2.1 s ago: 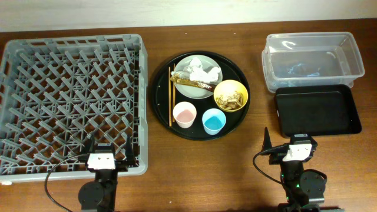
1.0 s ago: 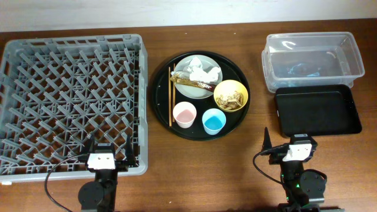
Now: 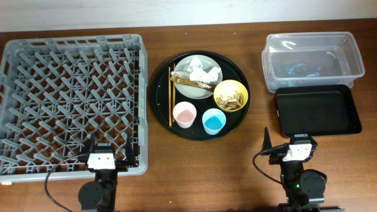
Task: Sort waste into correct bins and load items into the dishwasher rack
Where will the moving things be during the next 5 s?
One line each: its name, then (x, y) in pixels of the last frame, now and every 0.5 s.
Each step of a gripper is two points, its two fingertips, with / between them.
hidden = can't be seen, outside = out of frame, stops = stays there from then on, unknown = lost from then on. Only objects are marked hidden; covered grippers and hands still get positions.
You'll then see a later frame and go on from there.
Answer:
crumpled white napkin: (201, 71) (201, 71) (201, 71) (201, 71) (201, 71) (201, 71) (201, 73) (199, 73) hidden (316, 70) (311, 67)
gold foil wrapper: (193, 83) (193, 83) (193, 83) (193, 83) (193, 83) (193, 83) (193, 83) (191, 80) (299, 25) (307, 64) (294, 62)
robot's left gripper: (94, 135)/(126, 134) (95, 134)/(128, 134) (88, 109)/(123, 112) (120, 59)/(151, 67) (134, 62)/(162, 68) (119, 67)/(149, 65) (78, 79)/(107, 69) stops
robot's right gripper: (267, 128)/(299, 126) (267, 126)/(300, 122) (276, 107)/(313, 102) (273, 89)/(308, 83) (259, 87)/(291, 81) (223, 74)/(248, 66) (189, 88)/(205, 72) (197, 84)/(198, 83) (296, 32)/(296, 32) (314, 59)/(314, 59) (300, 30)/(317, 44)

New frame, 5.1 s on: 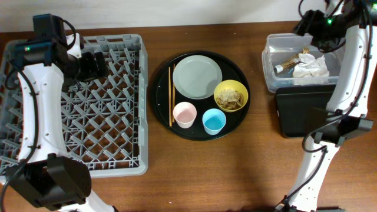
yellow bowl: (231, 96) (231, 96) (231, 96) (231, 96) (231, 96) (233, 96) (263, 86) (298, 89) (334, 95) (347, 96) (346, 93)
food scraps: (230, 100) (230, 100) (230, 100) (230, 100) (230, 100) (232, 99) (261, 90) (284, 97) (303, 108) (310, 112) (310, 112)
robot's left gripper: (78, 79)/(107, 69) (79, 82)/(108, 73) (80, 86)/(109, 77) (129, 84)/(158, 84) (127, 83)/(156, 87) (116, 82)/(146, 83) stops
robot's right gripper: (290, 32)/(307, 42) (237, 43)/(256, 42) (217, 106)/(233, 103) (235, 109)/(257, 107) (239, 102)/(249, 104) (246, 99)/(251, 101) (270, 86)/(271, 86) (353, 101)/(354, 101) (357, 107)/(357, 107) (358, 101)/(358, 101) (354, 89)/(354, 89)

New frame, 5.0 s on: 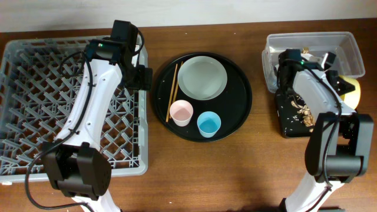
yellow bowl: (346, 93) (344, 92) (292, 91) (235, 86) (228, 104) stops
robot's left gripper: (116, 82)/(146, 83) (116, 82)/(146, 83) (116, 82)/(146, 83) (116, 82)/(146, 83) (116, 79)/(146, 81) (122, 79)/(151, 80) (162, 79)/(188, 87) (203, 92)/(224, 106) (226, 98)/(244, 116) (239, 114)/(245, 123) (243, 116)/(243, 116)
robot's right gripper: (354, 89)/(354, 89) (351, 89)/(351, 89) (334, 89)/(334, 89) (251, 89)/(251, 89) (244, 107)/(244, 107) (240, 94)/(258, 97) (278, 58)/(309, 68) (295, 66)/(326, 79) (294, 70)/(326, 82) stops

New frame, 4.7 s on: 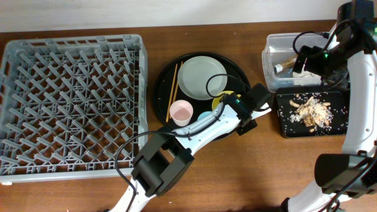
yellow bowl: (229, 107) (230, 106) (230, 106) (230, 106) (219, 92) (209, 77) (188, 58) (119, 39) (99, 48) (110, 51) (117, 53)
robot's left gripper: (242, 115)/(244, 119) (243, 116)/(243, 116) (242, 117)/(242, 117) (242, 116)/(242, 116) (245, 110)/(245, 110) (235, 89)/(235, 89) (208, 63)/(208, 63) (120, 34)/(120, 34) (94, 44)/(94, 44) (113, 48)/(113, 48) (113, 51)/(113, 51)

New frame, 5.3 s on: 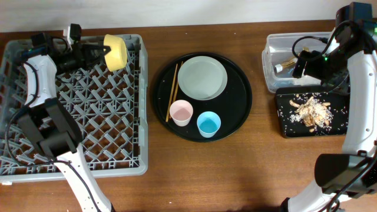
yellow bowl: (115, 52) (109, 63) (107, 69) stops
grey plate: (202, 78) (202, 78) (202, 78) (202, 78) (202, 78) (202, 78) (202, 78) (203, 78) (203, 72) (165, 58) (120, 53)
robot's left gripper: (112, 51)/(112, 51) (98, 62)/(98, 56) (81, 58)/(78, 51) (98, 47)/(117, 47) (152, 60)/(171, 67) (192, 73)/(207, 81) (220, 83)/(231, 94) (222, 91)/(225, 94) (223, 88)/(223, 88) (208, 58)/(208, 58) (125, 27)/(125, 27)

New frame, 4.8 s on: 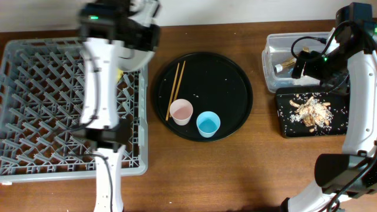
grey plate: (127, 48) (109, 60) (91, 72) (79, 79) (79, 78) (87, 77) stops
robot's left gripper: (158, 38)/(158, 38) (84, 20)/(84, 20) (67, 44)/(67, 44) (75, 68)/(76, 67) (61, 63)/(72, 55) (33, 37)/(49, 28) (39, 21)/(64, 17) (151, 53)/(173, 59) (167, 96)/(182, 102) (167, 97)/(181, 101) (168, 96)/(181, 99)
robot's right gripper: (293, 76)/(325, 88) (293, 77)/(325, 88) (293, 77)/(325, 88) (293, 77)/(325, 88) (293, 77)/(325, 88) (293, 77)/(325, 88) (296, 81)/(330, 92) (301, 96)/(337, 108) (293, 94)/(326, 105) (272, 92)/(305, 99) (271, 91)/(303, 98)

